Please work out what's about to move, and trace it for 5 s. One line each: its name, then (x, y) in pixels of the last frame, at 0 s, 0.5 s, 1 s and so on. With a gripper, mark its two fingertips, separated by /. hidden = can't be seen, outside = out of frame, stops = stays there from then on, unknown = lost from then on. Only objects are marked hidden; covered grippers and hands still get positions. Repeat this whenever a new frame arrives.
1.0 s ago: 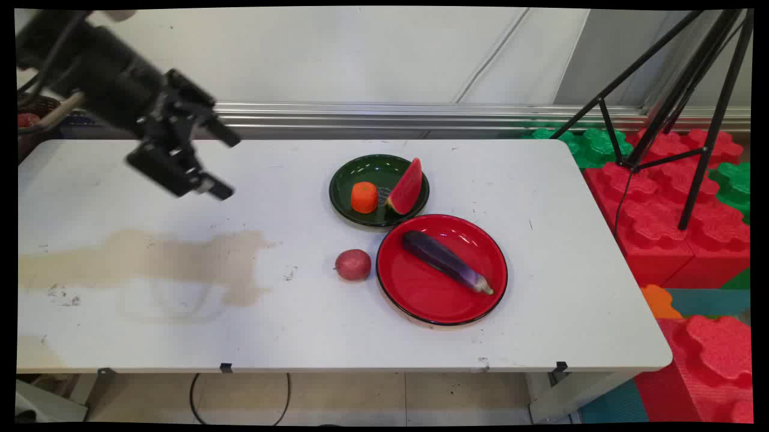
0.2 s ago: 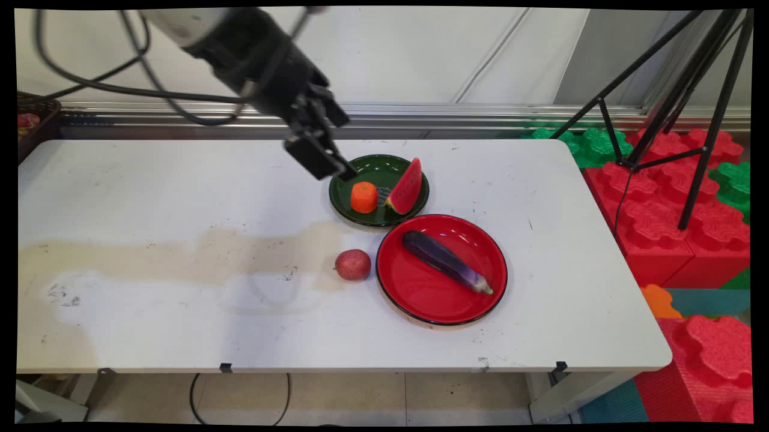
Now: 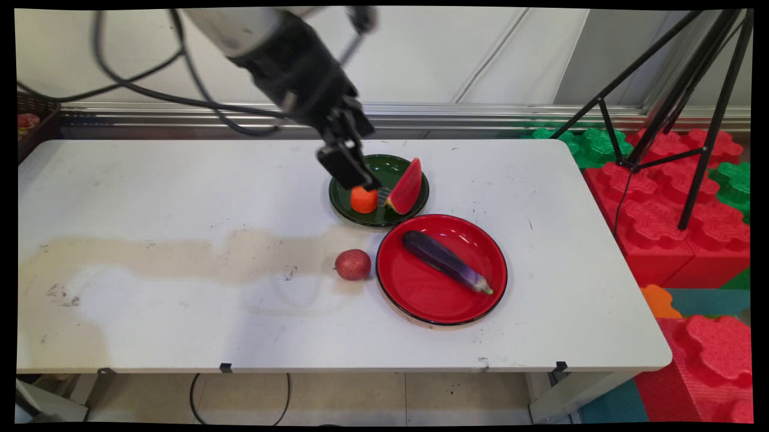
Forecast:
purple eggplant: (446, 262) (446, 262) (446, 262) (446, 262) (446, 262) (446, 262) (446, 262) (445, 262) (440, 253) (407, 225) (341, 202)
black robot gripper: (377, 187)/(370, 132) (409, 220)/(405, 166) (416, 241)/(422, 194) (417, 255)/(427, 213) (420, 267)/(431, 227) (425, 270)/(435, 235) (430, 275)/(440, 243) (436, 271)/(443, 251) (431, 263)/(439, 242) (398, 235)/(408, 215) (331, 211)/(345, 193)

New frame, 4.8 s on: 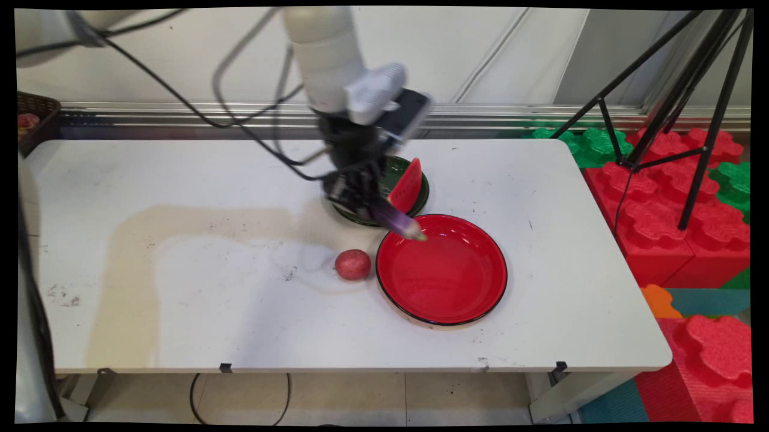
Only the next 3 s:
purple eggplant: (371, 206) (296, 195) (268, 194) (271, 201) (276, 205) (279, 210) (276, 216)
black robot gripper: (362, 216)/(375, 198) (284, 203)/(301, 186) (256, 200)/(274, 185) (260, 207)/(278, 193) (266, 211)/(284, 197) (267, 214)/(290, 198) (260, 216)/(297, 196)

